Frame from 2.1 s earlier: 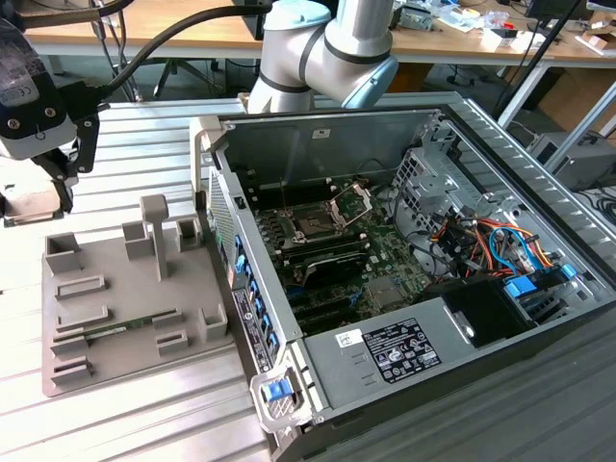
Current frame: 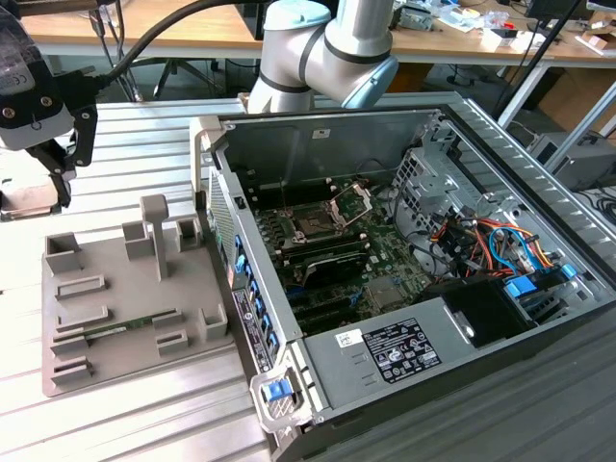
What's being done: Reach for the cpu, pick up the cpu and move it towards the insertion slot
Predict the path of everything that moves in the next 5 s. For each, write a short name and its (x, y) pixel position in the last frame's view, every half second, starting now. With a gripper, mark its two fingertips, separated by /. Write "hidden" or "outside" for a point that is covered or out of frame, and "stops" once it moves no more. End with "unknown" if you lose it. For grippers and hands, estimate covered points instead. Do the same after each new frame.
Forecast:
silver square CPU: (29, 197) (28, 196) (28, 194) (26, 193) (25, 192) (24, 190) (24, 189) (23, 187) stops
gripper: (62, 195)/(4, 203) (61, 193)/(3, 202) (61, 192)/(2, 201) (60, 191)/(1, 199) (59, 189)/(0, 197) (59, 188)/outside (59, 186)/outside (58, 185)/outside stops

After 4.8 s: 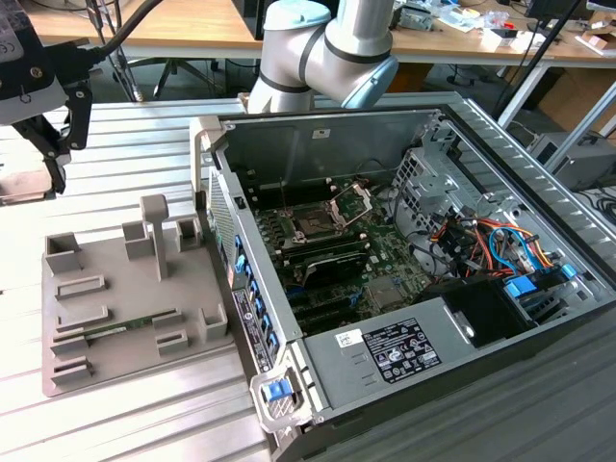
silver square CPU: (22, 184) (23, 184) (25, 183) (28, 183) (31, 183) (36, 182) (40, 181) (44, 181) (48, 180) (52, 180) (55, 179)
gripper: (57, 181)/outside (57, 181)/outside (60, 181)/outside (63, 181)/(3, 188) (66, 180)/(6, 188) (70, 180)/(10, 188) (74, 179)/(15, 187) (77, 179)/(18, 187) (80, 179)/(22, 186) (84, 178)/(26, 186) (87, 178)/(29, 186)

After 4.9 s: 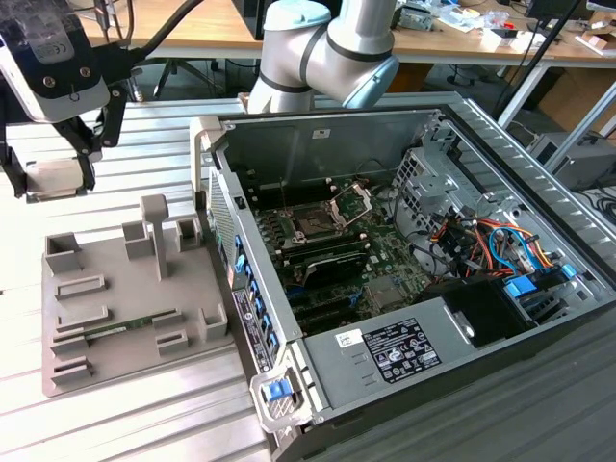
silver square CPU: (55, 179) (58, 179) (61, 179) (64, 179) (67, 178) (70, 178) (73, 177) (75, 177) (77, 177) (80, 177) (82, 176)
gripper: (86, 178)/(29, 186) (89, 178)/(32, 186) (92, 178)/(35, 185) (95, 177)/(39, 185) (98, 177)/(41, 185) (100, 177)/(44, 184) (103, 176)/(47, 184) (105, 176)/(50, 184) (108, 176)/(52, 184) (110, 176)/(54, 183) (113, 175)/(58, 183)

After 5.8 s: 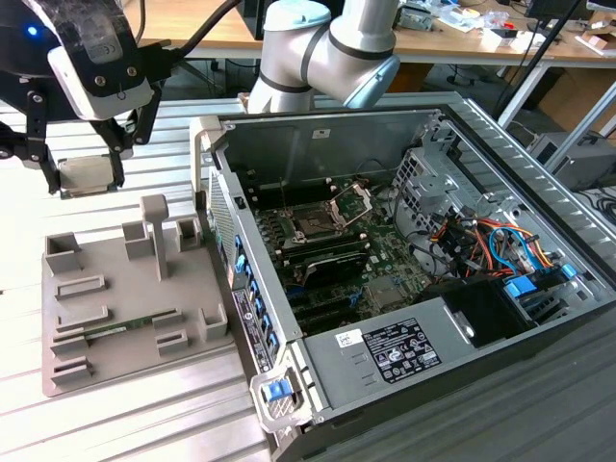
silver square CPU: (87, 176) (89, 176) (91, 176) (93, 175) (95, 175) (97, 175) (99, 175) (101, 174) (105, 174) (108, 174) (111, 173)
gripper: (116, 175)/(61, 183) (118, 175)/(63, 182) (119, 175)/(65, 182) (121, 175)/(67, 182) (123, 174)/(69, 182) (125, 174)/(71, 182) (127, 174)/(74, 181) (130, 174)/(77, 181) (133, 173)/(80, 181) (136, 173)/(83, 180) (139, 173)/(86, 180)

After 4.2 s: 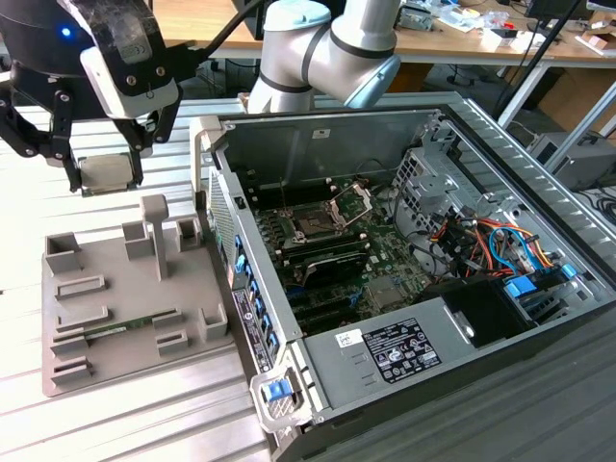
silver square CPU: (107, 174) (109, 174) (112, 173) (114, 173) (117, 173) (120, 172) (123, 172) (127, 172) (132, 171) (135, 171) (138, 171)
gripper: (134, 173)/(81, 181) (137, 173)/(84, 180) (140, 173)/(87, 180) (142, 173)/(90, 180) (145, 172)/(93, 179) (147, 172)/(95, 179) (151, 172)/(99, 179) (154, 171)/(103, 178) (158, 171)/(108, 178) (162, 171)/(111, 178) (164, 170)/(114, 177)

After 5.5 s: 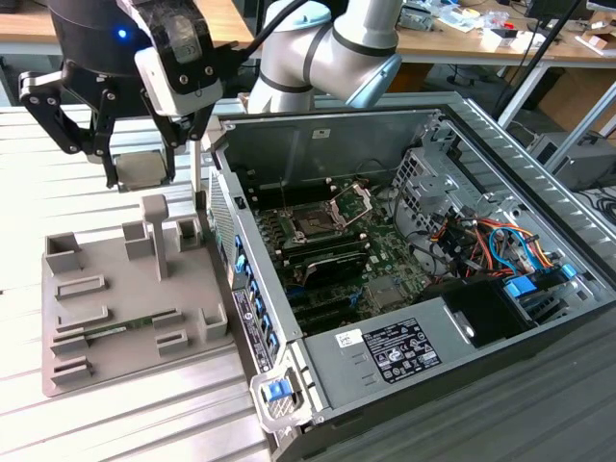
silver square CPU: (141, 170) (143, 170) (147, 170) (149, 169) (151, 169) (153, 169) (155, 169) (158, 168) (160, 168) stops
gripper: (167, 170)/(116, 177) (169, 170)/(119, 177) (172, 170)/(122, 176) (174, 169)/(125, 176) (176, 169)/(127, 176) (178, 169)/(129, 176) (180, 169)/(131, 175) (183, 169)/(134, 175) (185, 168)/(137, 175) stops

